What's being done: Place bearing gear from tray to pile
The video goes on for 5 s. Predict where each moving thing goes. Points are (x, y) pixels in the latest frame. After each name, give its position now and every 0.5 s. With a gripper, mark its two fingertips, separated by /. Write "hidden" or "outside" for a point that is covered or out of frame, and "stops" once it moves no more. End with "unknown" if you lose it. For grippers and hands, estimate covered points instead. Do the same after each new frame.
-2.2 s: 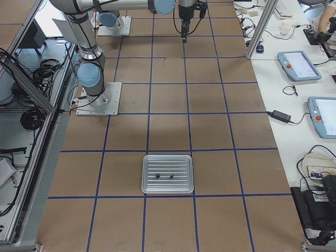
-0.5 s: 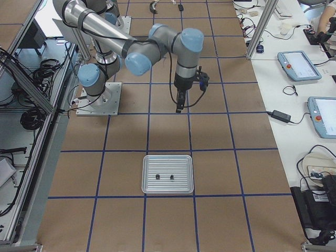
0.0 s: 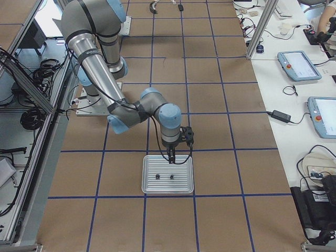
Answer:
small black bearing gear: (158, 176) (158, 176) (158, 176) (158, 176) (162, 173) (166, 169) (174, 132) (184, 85) (190, 52) (187, 48) (184, 44)
robot's right gripper: (170, 144)/(171, 161) (159, 165)/(161, 181) (155, 166)/(156, 182) (155, 170)/(156, 181) (156, 174)/(157, 179) (163, 167)/(164, 172) (177, 131)/(178, 135) (188, 75)/(190, 78) (188, 46)/(189, 49) (184, 39)/(184, 42) (182, 41)/(182, 43)

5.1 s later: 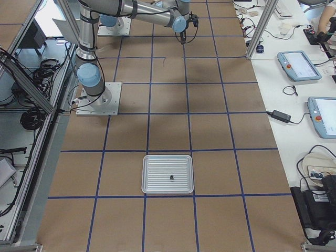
small black bearing gear: (183, 44) (183, 50) (183, 57) (183, 57) (183, 57) (183, 57) (183, 57) (183, 57) (183, 57) (186, 52) hidden
small black bearing gear: (172, 177) (172, 177) (172, 177) (172, 177) (172, 177) (172, 177) (172, 177) (172, 177) (172, 177) (172, 177) (173, 154)
robot's left gripper: outside outside outside (183, 8)/(183, 15) (187, 30)/(186, 36) (186, 44)/(184, 50) (185, 48)/(183, 55) (184, 51)/(182, 57) (183, 54)/(182, 57) (185, 53)/(184, 55) (193, 37)/(193, 38)
robot's right gripper: (182, 41)/(183, 44) (182, 41)/(183, 44) (188, 37)/(192, 45) (190, 49)/(196, 58) (185, 84)/(188, 96) (179, 128)/(182, 144) (177, 160)/(181, 176) (173, 167)/(176, 183) (171, 170)/(173, 184) (170, 173)/(172, 180) (170, 173)/(171, 176)

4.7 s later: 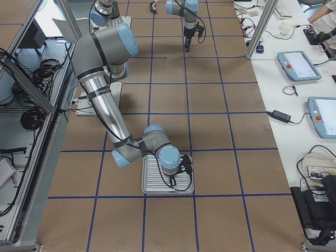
small black bearing gear: (172, 177) (174, 143) (177, 109) (179, 77) (180, 51) (183, 44) (186, 40) hidden hidden hidden hidden
robot's left gripper: (187, 49)/(187, 51) (195, 31)/(194, 33) (192, 13)/(192, 15) (183, 0)/(182, 2) outside (171, 2)/(170, 3) (171, 3)/(170, 4) outside/(172, 2) outside/(181, 3) (189, 7)/(187, 14) (187, 17)/(189, 24)
robot's right gripper: (170, 175)/(171, 178) (170, 169)/(171, 172) (175, 120)/(175, 123) (179, 72)/(180, 74) (180, 49)/(180, 51) (186, 34)/(186, 36) (186, 38)/(186, 40) (186, 40)/(187, 43) (189, 35)/(190, 44) (188, 38)/(190, 48) (183, 39)/(183, 50)

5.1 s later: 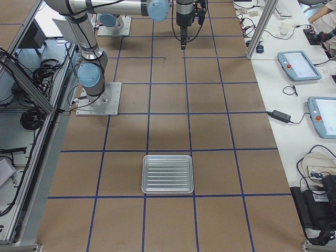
robot's left gripper: (187, 18)/(189, 25) (187, 27)/(193, 33) (186, 32)/(192, 38) (186, 34)/(191, 39) (187, 36)/(188, 37) (189, 26)/(190, 27) (186, 8)/(186, 9) outside outside/(169, 0) (169, 4)/(170, 4) (171, 4)/(171, 5)

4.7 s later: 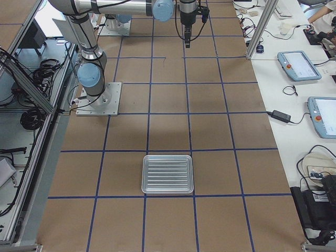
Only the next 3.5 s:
robot's left gripper: (170, 4)/(170, 5) (171, 5)/(171, 5) (171, 5)/(172, 6) outside/(174, 4) outside outside outside outside

